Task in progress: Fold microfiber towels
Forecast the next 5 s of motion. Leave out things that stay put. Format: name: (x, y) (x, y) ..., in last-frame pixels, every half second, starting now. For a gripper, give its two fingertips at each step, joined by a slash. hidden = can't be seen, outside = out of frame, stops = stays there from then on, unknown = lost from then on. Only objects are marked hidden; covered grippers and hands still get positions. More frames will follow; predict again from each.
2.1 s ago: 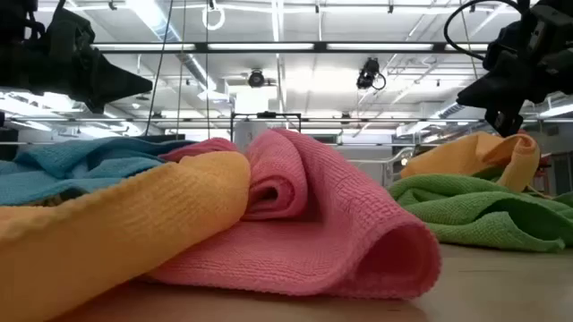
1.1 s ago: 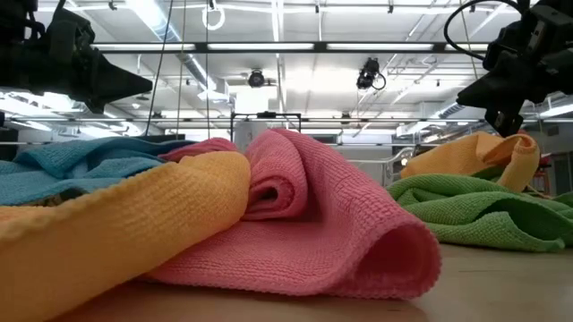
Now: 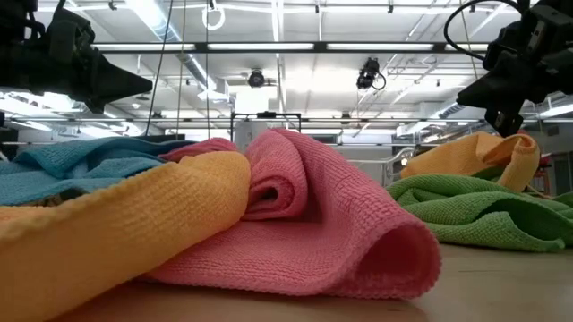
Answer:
robot's left gripper: (151, 89)/(151, 88) (151, 89)/(151, 88) (151, 86)/(151, 83) (149, 45)/(148, 43) (143, 25)/(141, 23) (149, 42)/(149, 40) (160, 56)/(158, 52) (160, 69)/(151, 56) (161, 78)/(151, 66) stops
robot's right gripper: (456, 100)/(455, 104) (456, 100)/(455, 104) (441, 93)/(441, 97) (434, 61)/(434, 65) (412, 60)/(413, 63) (398, 72)/(397, 76) (370, 42)/(368, 47) (321, 42)/(320, 47) (303, 59)/(303, 68) (338, 78)/(336, 88) (402, 106)/(396, 113)

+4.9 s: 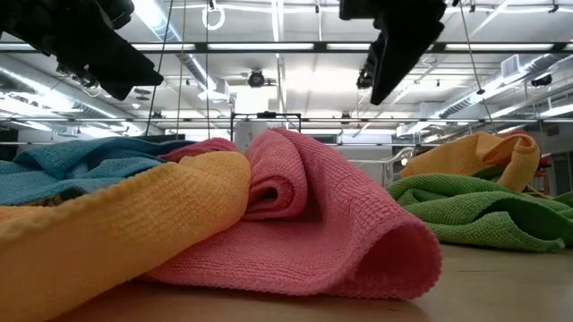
robot's left gripper: (161, 81)/(152, 69) (162, 82)/(154, 70) (162, 82)/(154, 70) (190, 53)/(188, 40) (191, 55)/(184, 40) (145, 109)/(132, 97) (75, 107)/(54, 96) (43, 110)/(20, 101) outside stops
robot's right gripper: (384, 98)/(378, 106) (415, 112)/(408, 117) (406, 111)/(400, 116) (471, 113)/(460, 118) (380, 66)/(372, 81) (332, 49)/(328, 61) (259, 70)/(259, 79) (194, 67)/(198, 77) (149, 89)/(156, 91) (147, 146)/(148, 135) (152, 143)/(152, 139)

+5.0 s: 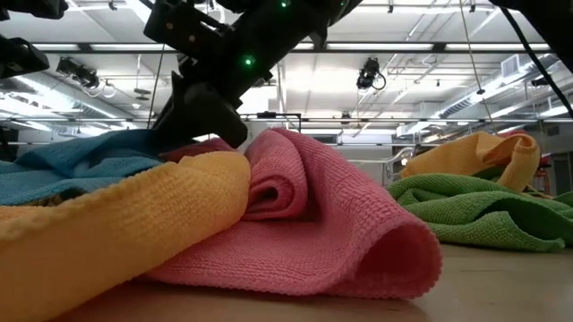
blue microfiber towel: (84, 168) (124, 146) (177, 121) (260, 74) (301, 62) (313, 86) (302, 76) (294, 74) (295, 76) (295, 80) (281, 88)
robot's left gripper: outside outside outside (90, 74)/(76, 68) (194, 7)/outside (222, 66)/(230, 62) (232, 97)/(242, 105) (241, 71)/(253, 81) (232, 36)/(239, 41) (217, 12)/(216, 11) (199, 5)/(199, 4)
robot's right gripper: (152, 143)/(152, 139) (175, 50)/(175, 49) outside outside outside outside outside outside outside outside outside

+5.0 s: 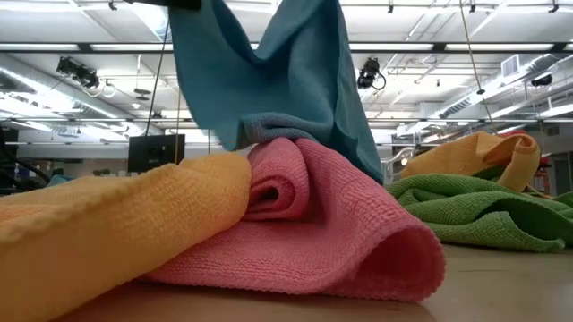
blue microfiber towel: (281, 88) (270, 79) (236, 120) (229, 130) (227, 131) (227, 131) (228, 131) (242, 115) (272, 79) (289, 64) (211, 35)
robot's left gripper: (199, 5)/(199, 4) outside (142, 67)/(142, 67) (129, 99)/(129, 99) (125, 100)/(124, 100) (126, 99)/(125, 99) (126, 99)/(125, 99) (142, 73)/(142, 73) outside outside outside
robot's right gripper: outside (317, 5)/(317, 6) (322, 110)/(322, 111) (341, 115)/(330, 114) (307, 119)/(297, 107) (299, 155)/(291, 139) (300, 153)/(298, 149) (289, 89)/(289, 89) outside outside outside

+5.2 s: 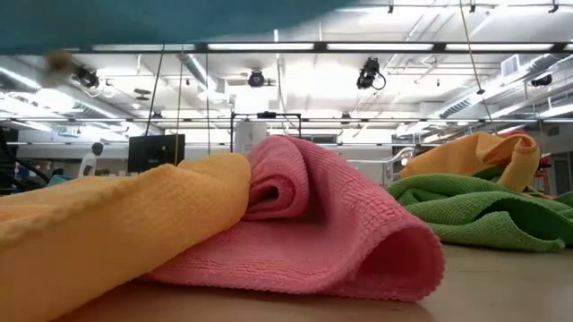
blue microfiber towel: (157, 16) (195, 98) (222, 109) (222, 111) (220, 114) (215, 113) (206, 123) (204, 128) (209, 124) (214, 119) (219, 112)
robot's left gripper: outside outside (171, 22)/(171, 22) (169, 25)/(169, 25) (138, 36)/(137, 37) (115, 43)/(114, 44) (87, 82)/(85, 83) (58, 116)/(54, 119) (81, 81)/(76, 84) (72, 98)/(67, 100) (61, 106)/(55, 109)
robot's right gripper: outside outside (326, 47)/(326, 47) (323, 54)/(323, 54) (336, 64)/(335, 65) (338, 58)/(338, 59) (344, 62)/(343, 63) (337, 79)/(336, 81) (319, 54)/(319, 56) (325, 55)/(324, 56) (342, 27)/(341, 29)

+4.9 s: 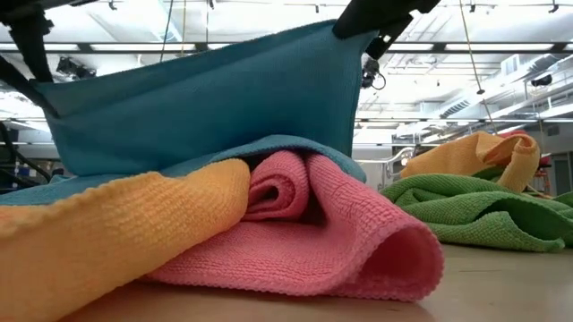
blue microfiber towel: (218, 115) (220, 102) (233, 112) (243, 121) (240, 124) (238, 125) (238, 124) (236, 123) (236, 123) (231, 123) (217, 120)
robot's left gripper: (56, 112)/(52, 114) (55, 106)/(51, 107) (17, 125)/outside (91, 133)/(73, 152) (105, 152)/(90, 164) (109, 91)/(98, 93) (115, 144)/(90, 157) (113, 168)/(92, 179) (111, 168)/(103, 173) (106, 142)/(105, 142) (108, 140)/(108, 140)
robot's right gripper: (342, 32)/(341, 34) outside (340, 5)/(339, 8) (335, 29)/(335, 31) (326, 37)/(325, 39) (322, 41)/(322, 43) (319, 38)/(319, 40) (316, 33)/(316, 35) (317, 33)/(316, 35) (319, 33)/(318, 35) (306, 42)/(306, 44)

